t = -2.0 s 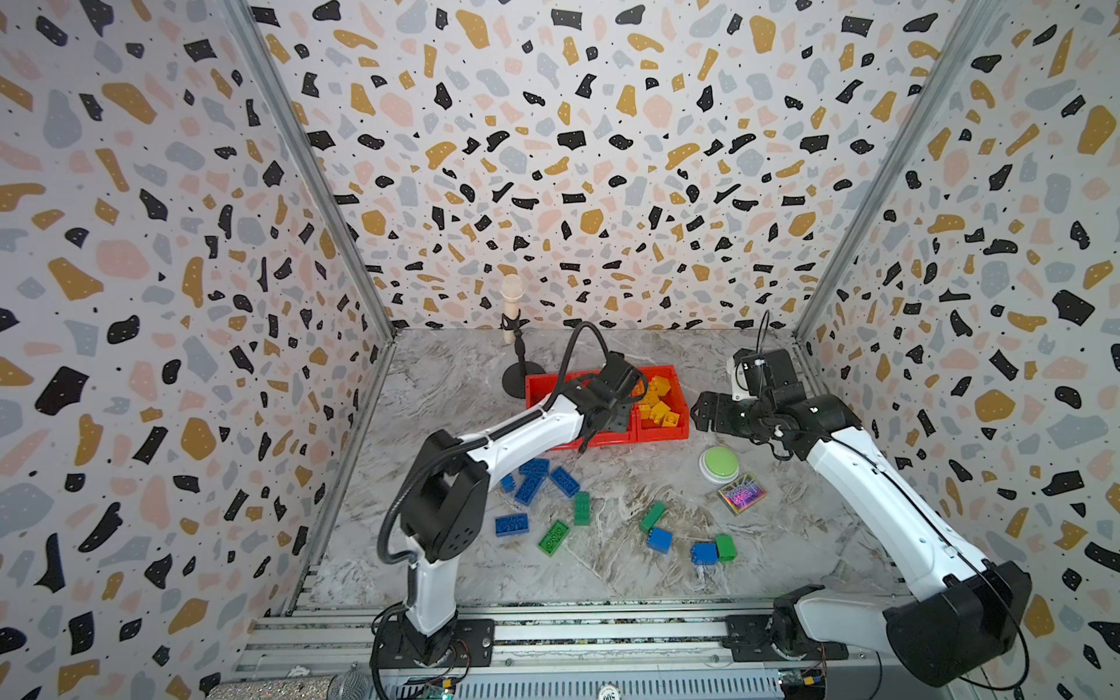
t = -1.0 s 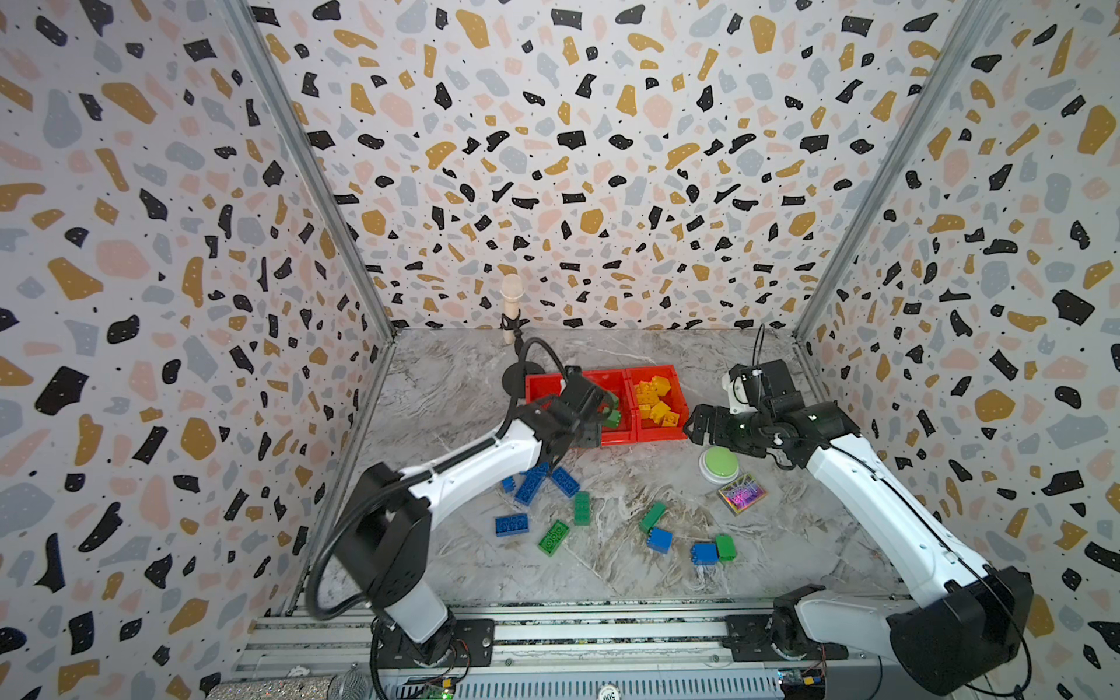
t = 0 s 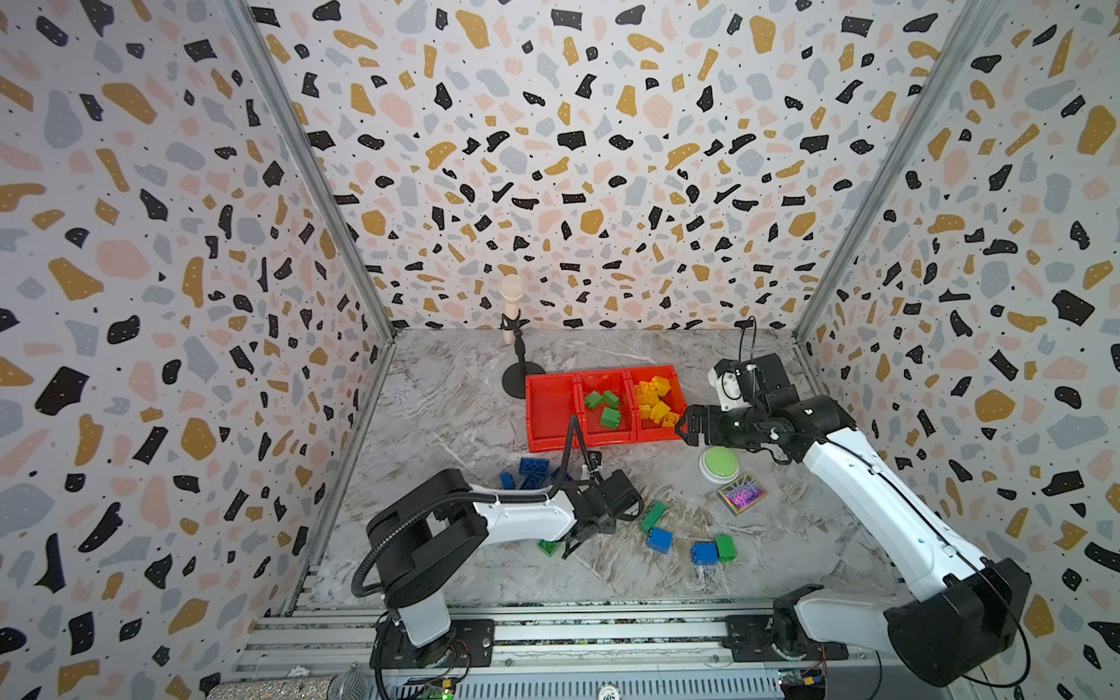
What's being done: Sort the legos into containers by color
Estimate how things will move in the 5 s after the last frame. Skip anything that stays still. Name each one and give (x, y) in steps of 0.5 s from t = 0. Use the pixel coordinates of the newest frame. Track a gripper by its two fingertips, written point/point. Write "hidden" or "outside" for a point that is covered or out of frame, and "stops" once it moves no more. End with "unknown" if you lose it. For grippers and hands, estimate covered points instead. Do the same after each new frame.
long green lego brick: (653, 514) (653, 514) (653, 514) (653, 514) (652, 518) (633, 478) (609, 417) (609, 399) stops
robot's left gripper: (586, 508)/(601, 509) (609, 426)/(625, 427) (592, 388)/(627, 390) (556, 394)/(600, 399) (497, 452)/(543, 454) (493, 466)/(540, 467) (484, 474)/(531, 468) (492, 498)/(534, 490) (521, 525)/(564, 532) (543, 524)/(577, 536) (556, 533)/(574, 540)
robot's right gripper: (677, 427)/(718, 430) (685, 425)/(726, 429) (688, 430)/(729, 440) (652, 496)/(686, 503) (640, 510)/(664, 518) (631, 491)/(641, 495) (603, 400)/(613, 403) (585, 373)/(614, 376) (616, 385)/(651, 387) (670, 403)/(709, 410) (700, 407)/(738, 417)

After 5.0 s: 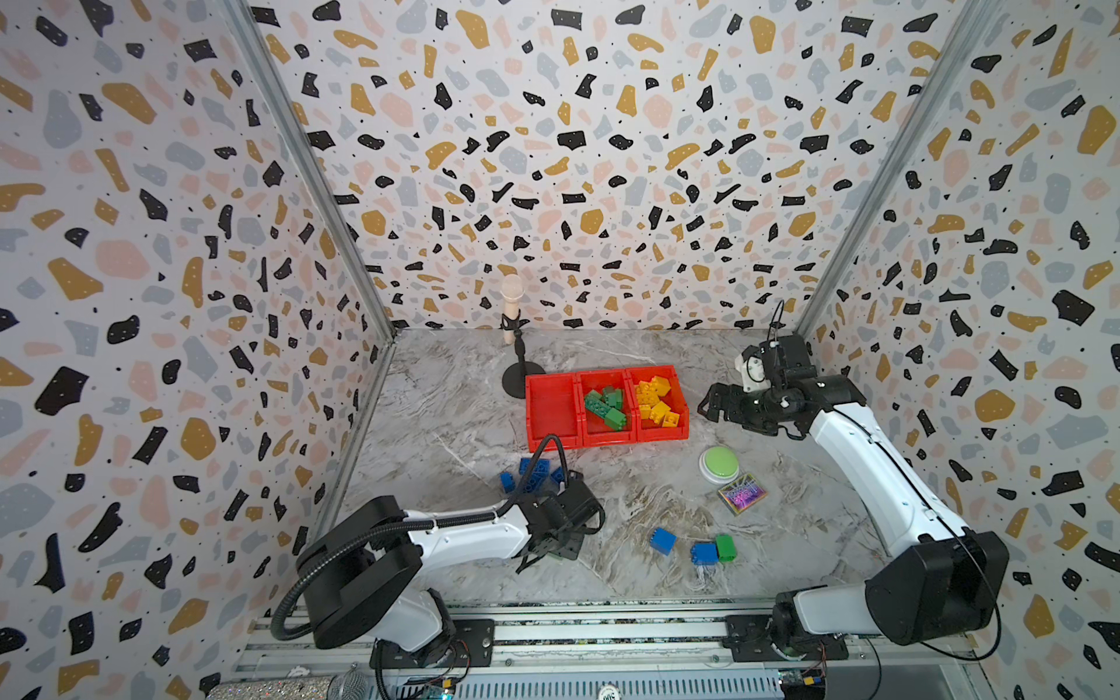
long green lego brick: hidden (585, 506) hidden hidden (597, 411) stops
square green lego brick: (725, 546) (725, 546) (725, 546) (725, 546) (725, 546) (725, 546) (728, 553) (713, 517) (659, 415) (606, 380) (601, 384)
robot's left gripper: (557, 533)/(573, 539) (571, 521)/(586, 527) (603, 417)/(617, 420) (602, 385)/(616, 386) (583, 368)/(625, 369) (549, 438)/(592, 442) (536, 451)/(580, 453) (526, 449)/(571, 450) (499, 463)/(545, 458) (474, 476)/(518, 462) (477, 476)/(524, 463)
robot's right gripper: (700, 407)/(739, 417) (703, 406)/(740, 416) (715, 411)/(753, 424) (716, 439)/(751, 457) (717, 505)/(747, 521) (714, 524)/(737, 535) (716, 542)/(734, 550) (710, 509)/(724, 514) (648, 390)/(660, 394) (595, 366)/(605, 369) (586, 363)/(609, 372)

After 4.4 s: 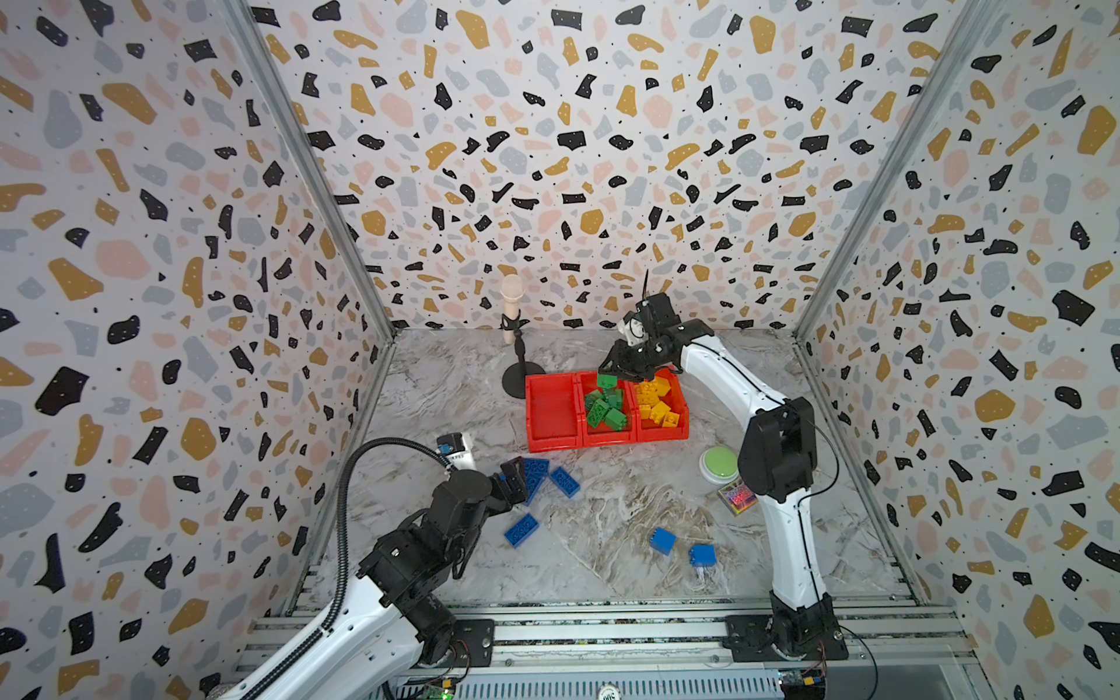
robot's left gripper: (476, 475)/(521, 461) (473, 479)/(519, 464) (509, 448)/(555, 442) (527, 453)/(572, 444) (501, 476)/(546, 463) (482, 484)/(518, 471) (480, 487)/(508, 478) (490, 478)/(502, 475) (518, 398)/(529, 395) (530, 389)/(565, 382) (505, 424)/(544, 416)
robot's right gripper: (601, 367)/(611, 370) (585, 365)/(607, 374) (598, 365)/(634, 370) (637, 415)/(677, 418) (650, 417)/(689, 421) (655, 416)/(694, 419) (658, 417)/(696, 421) (659, 416)/(698, 423) (667, 412)/(706, 420) (691, 415)/(732, 427) (687, 418)/(727, 430)

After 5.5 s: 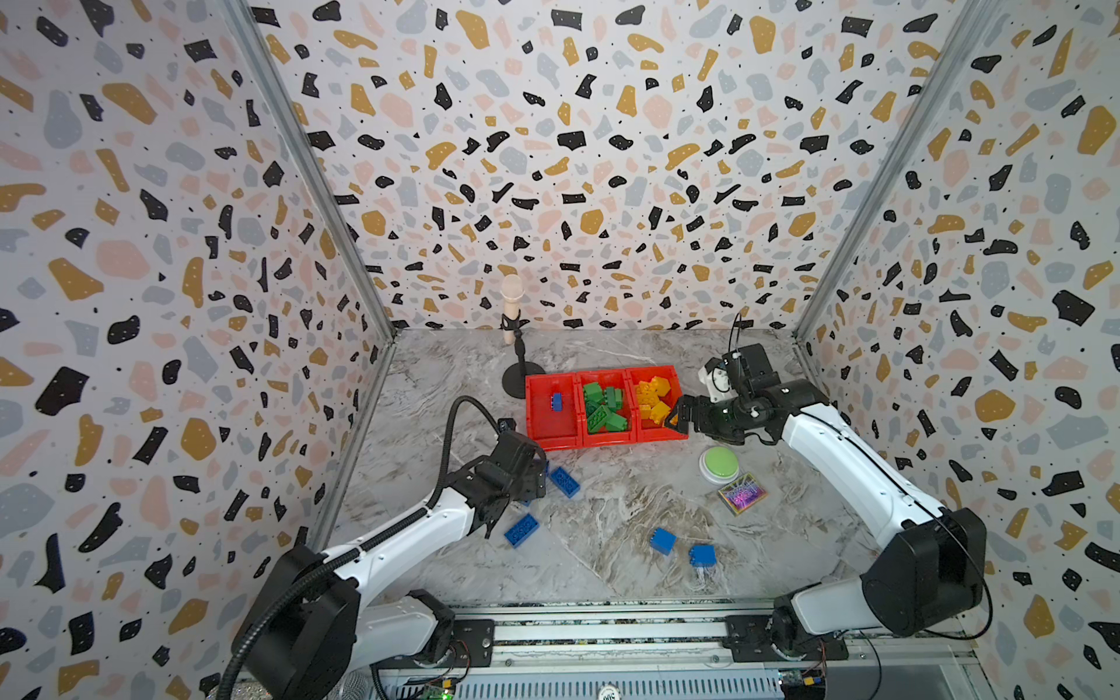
robot's left gripper: (498, 475)/(538, 473) (513, 485)/(545, 486) (522, 487)/(536, 488) (531, 428)/(546, 429) (533, 405)/(562, 406) (515, 408)/(555, 408) (499, 466)/(539, 464) (511, 466)/(549, 465) (521, 461)/(550, 461) (519, 451)/(545, 450) (539, 396)/(571, 396)
robot's right gripper: (666, 421)/(703, 429) (668, 419)/(706, 427) (674, 418)/(712, 425) (674, 419)/(713, 427) (686, 414)/(726, 425) (683, 416)/(723, 427) stops

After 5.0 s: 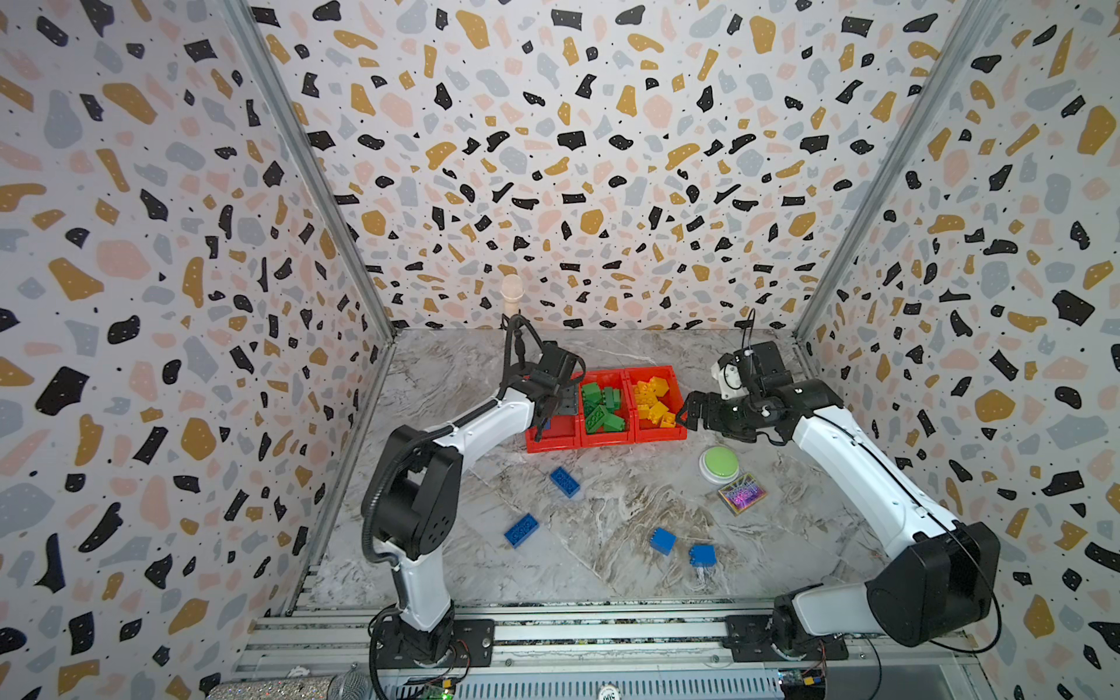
robot's left gripper: (539, 396)/(571, 396) (531, 401)/(565, 402) (526, 409)/(560, 408) (526, 410)/(556, 401) (527, 402)/(547, 384) (529, 406)/(544, 385) (530, 412)/(544, 390) (524, 427)/(542, 402) (511, 430)/(533, 407) (482, 488)/(514, 473) (535, 504)/(569, 487)
robot's right gripper: (678, 416)/(717, 425) (689, 411)/(728, 422) (673, 414)/(701, 421) (597, 419)/(611, 422) (538, 414)/(552, 417) (532, 406)/(546, 408) (536, 400)/(545, 402) (538, 405)/(548, 408) (536, 404)/(554, 406) (568, 422)/(594, 420) (641, 432)/(671, 432)

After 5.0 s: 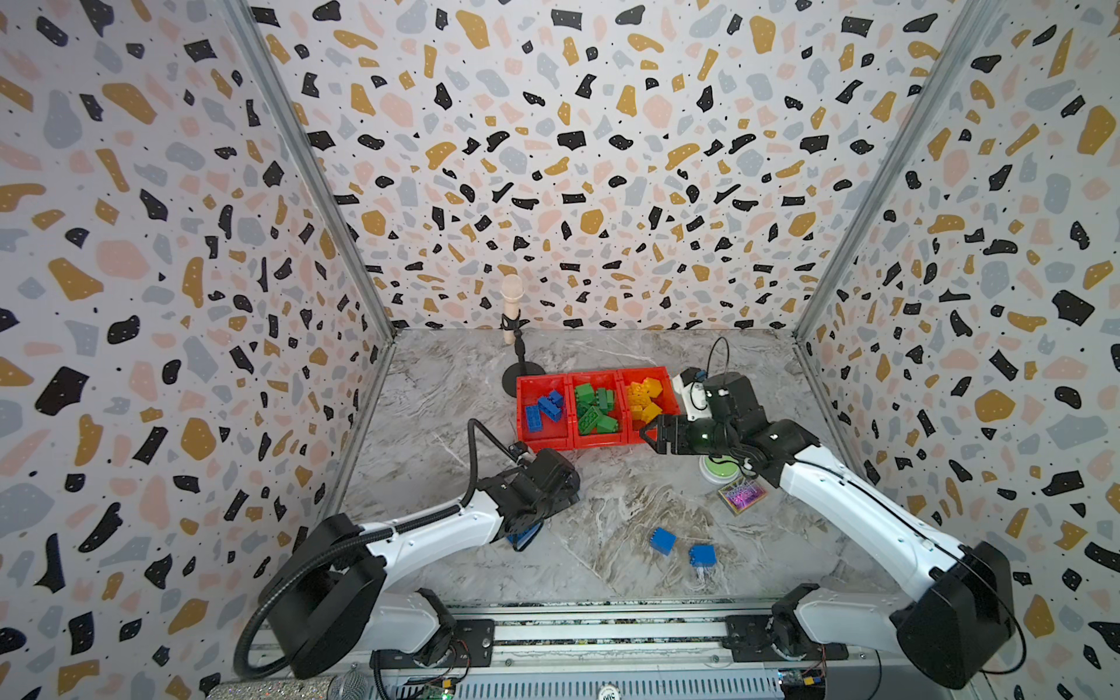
robot's left gripper: (535, 504)/(569, 487) (557, 485)/(589, 467) (555, 483)/(568, 478) (542, 409)/(556, 405) (524, 403)/(548, 398) (506, 419)/(540, 412) (482, 496)/(525, 490) (511, 508)/(551, 509) (514, 530)/(551, 530) (522, 538)/(549, 539) (544, 496)/(560, 496)
robot's right gripper: (641, 432)/(671, 432) (666, 435)/(699, 436) (676, 436)/(710, 438) (673, 434)/(706, 437) (673, 425)/(706, 432) (647, 419)/(682, 424) (623, 422)/(659, 422) (626, 422)/(661, 422) (643, 428)/(677, 430) (646, 430)/(681, 431) (658, 427)/(693, 429)

